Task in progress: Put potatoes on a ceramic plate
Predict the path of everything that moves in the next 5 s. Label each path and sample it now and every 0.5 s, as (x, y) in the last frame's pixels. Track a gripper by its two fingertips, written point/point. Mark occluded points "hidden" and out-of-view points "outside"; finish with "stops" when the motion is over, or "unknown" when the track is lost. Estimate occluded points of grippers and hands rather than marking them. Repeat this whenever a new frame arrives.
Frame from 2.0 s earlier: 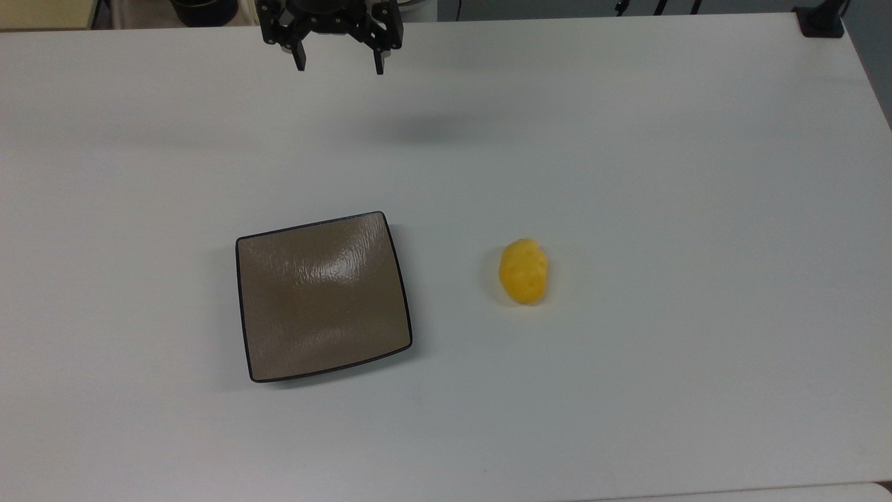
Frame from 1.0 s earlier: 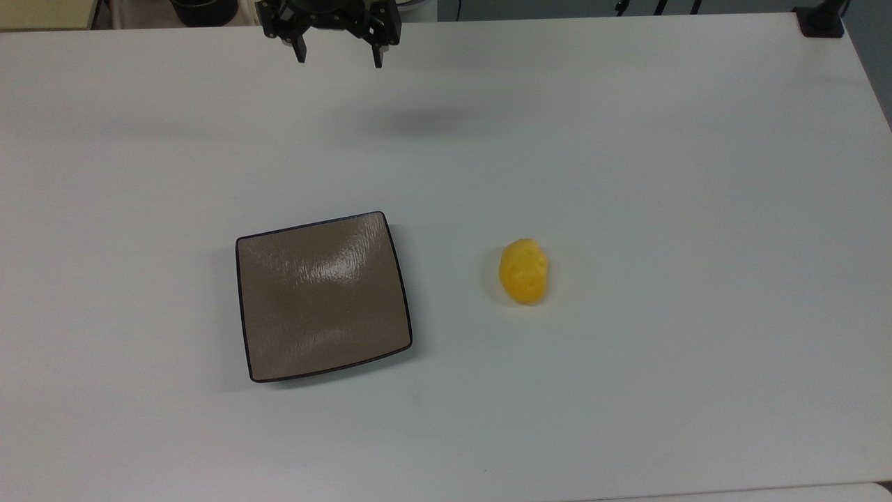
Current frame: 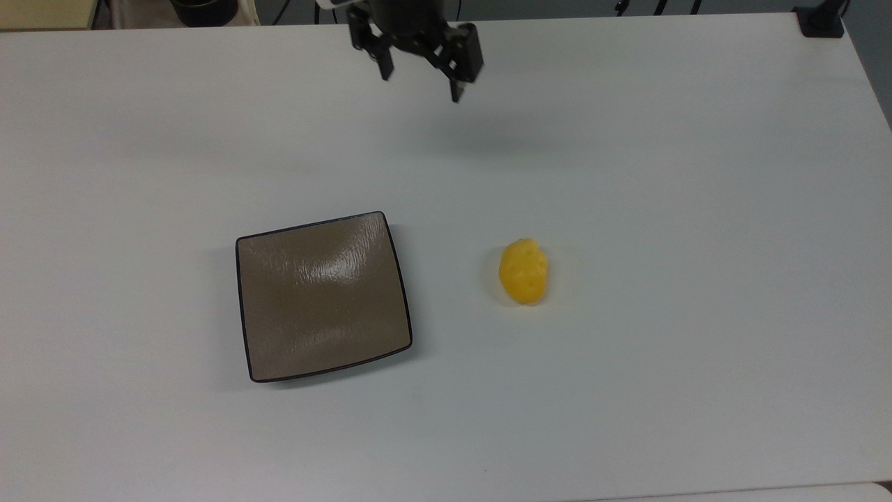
yellow potato: (524, 271) (524, 271) (524, 271) (524, 271) (524, 271) (524, 271) (524, 271) (522, 271) (520, 272) (514, 271) (474, 264)
gripper: (394, 79)/(458, 99) (480, 135)/(536, 162) (487, 197)/(547, 223) (485, 224)/(551, 238) (500, 245)/(564, 256) (504, 256)/(566, 267) (496, 262)/(557, 273) (491, 267)/(549, 278) (498, 272)/(542, 281) (494, 271)/(539, 280) (452, 263)/(498, 275)

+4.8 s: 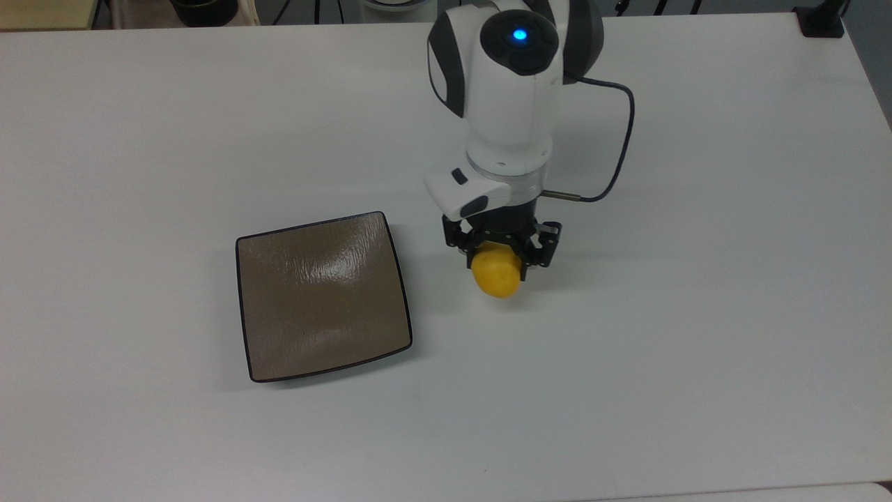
yellow potato: (496, 265) (427, 264) (358, 271) (292, 309) (343, 273) (336, 278) stops
gripper: (474, 264)/(521, 275) (406, 261)/(453, 275) (340, 262)/(385, 279) (328, 258)/(389, 280) (330, 228)/(393, 246) (315, 153)/(382, 162) (293, 99)/(363, 107) (286, 79)/(356, 87) (296, 75)/(367, 81) (315, 77)/(386, 81) (320, 73)/(391, 77)

